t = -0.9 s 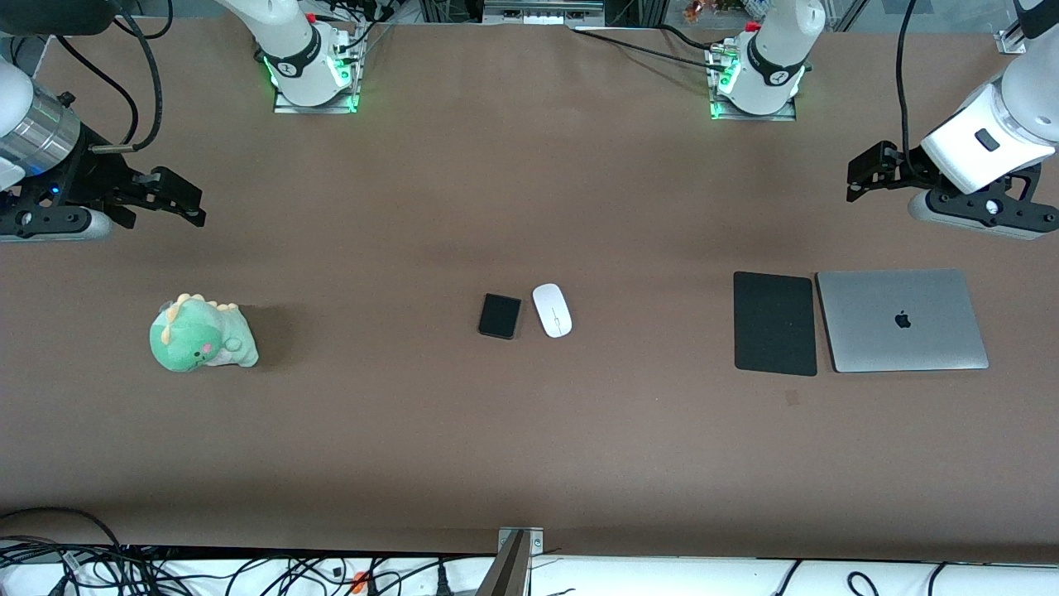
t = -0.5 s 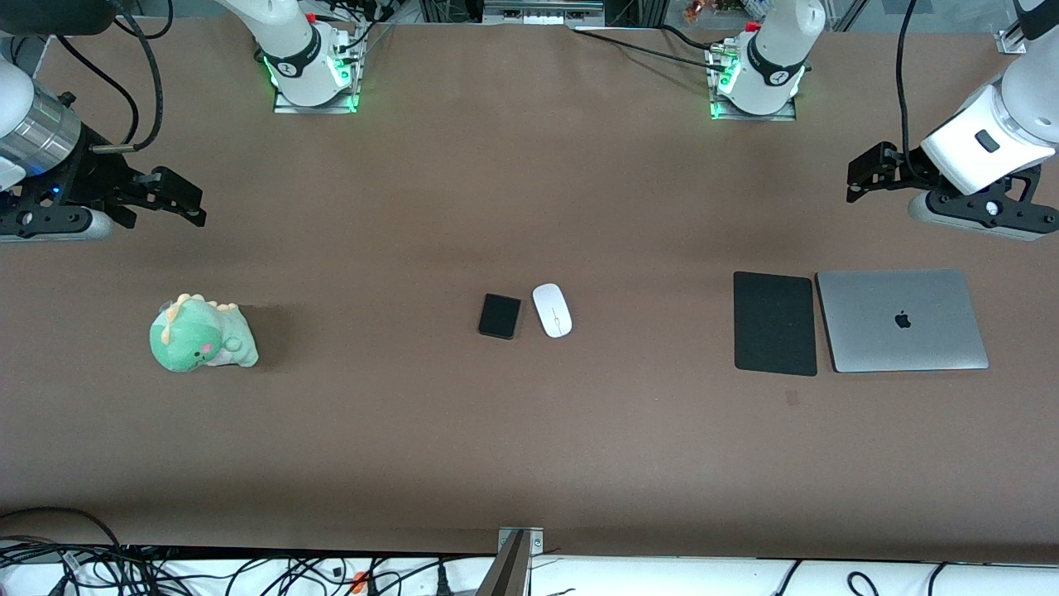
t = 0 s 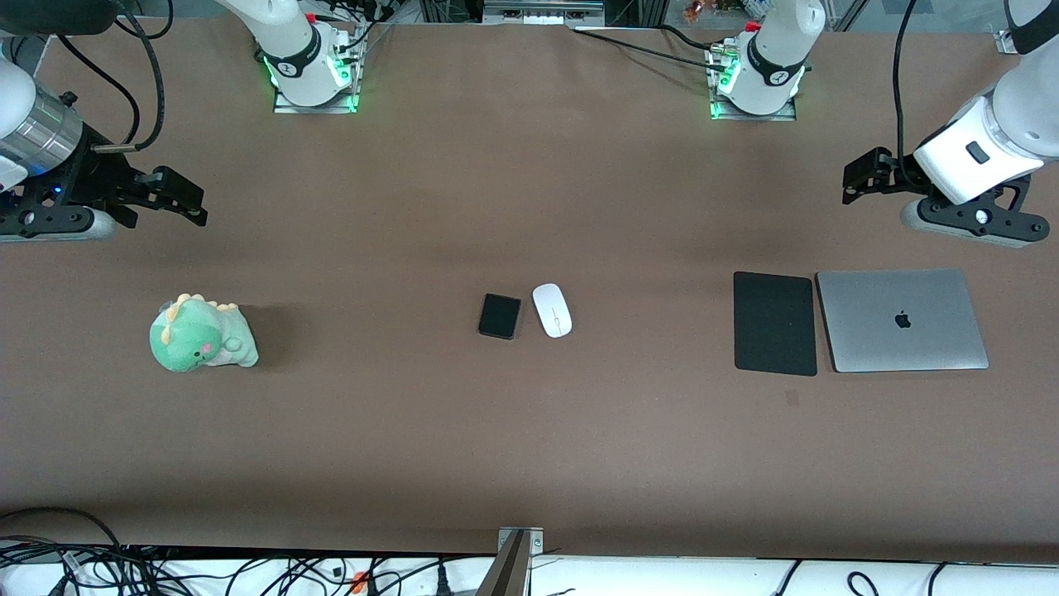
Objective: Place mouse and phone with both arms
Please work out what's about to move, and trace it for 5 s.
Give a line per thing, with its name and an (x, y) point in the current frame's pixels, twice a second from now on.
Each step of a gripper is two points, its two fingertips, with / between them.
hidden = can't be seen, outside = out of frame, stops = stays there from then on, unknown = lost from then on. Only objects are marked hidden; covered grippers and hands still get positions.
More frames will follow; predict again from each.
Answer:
white computer mouse: (551, 310) (551, 310) (551, 310) (551, 310) (551, 310) hidden hidden hidden hidden hidden (786, 337)
robot's left gripper: (847, 198)/(912, 211) (813, 210)/(870, 223) (715, 271)/(768, 275) (598, 306)/(645, 297) (549, 320)/(590, 307) (534, 317)/(573, 303) (537, 314)/(563, 305) (555, 326)/(581, 317) (649, 335)/(680, 330) (760, 343)/(792, 347) (767, 330)/(795, 334)
robot's right gripper: (139, 223)/(203, 221) (139, 223)/(202, 221) (139, 222)/(203, 220) (139, 222)/(203, 220) (140, 219)/(204, 217) (140, 217)/(203, 215) (147, 224)/(210, 222) (191, 232)/(251, 227) (265, 247)/(321, 248) (406, 290)/(453, 300) (471, 303)/(510, 316)

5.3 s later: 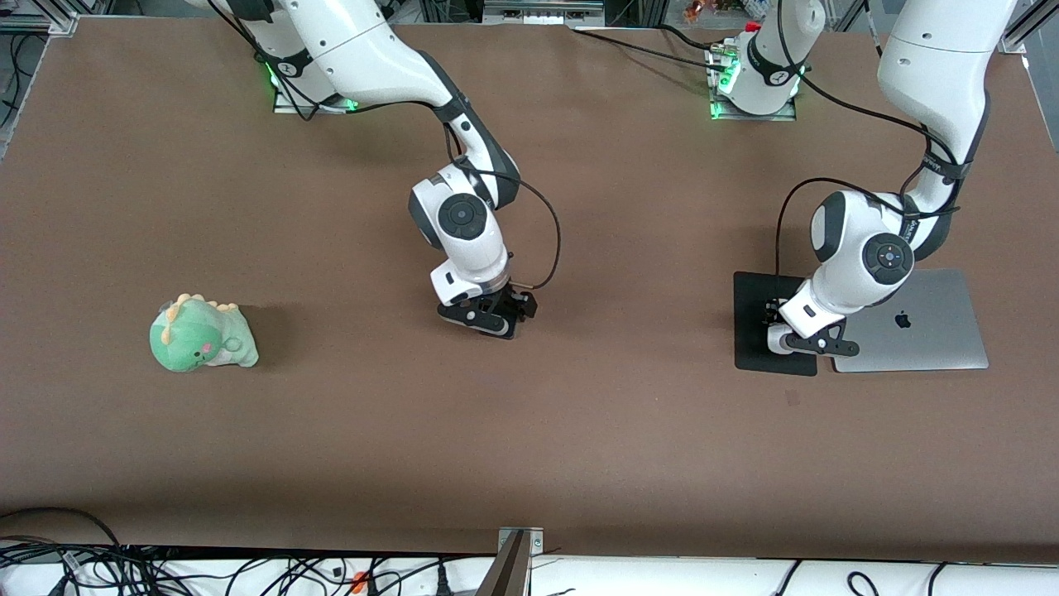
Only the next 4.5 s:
small black phone: (500, 316) (500, 316) (498, 316) (471, 323) (400, 334) (341, 334) (327, 332) stops
robot's left gripper: (765, 325)/(793, 328) (759, 322)/(802, 328) (784, 318)/(833, 325) (801, 278)/(856, 290) (847, 227)/(915, 243) (862, 209)/(929, 217) stops
robot's right gripper: (481, 305)/(521, 316) (480, 306)/(520, 315) (481, 308)/(517, 316) (458, 317)/(493, 321) (373, 335)/(411, 333) (316, 328)/(353, 324) (306, 327)/(342, 323) (291, 322)/(337, 317) (222, 254)/(276, 249) (177, 216)/(233, 211)

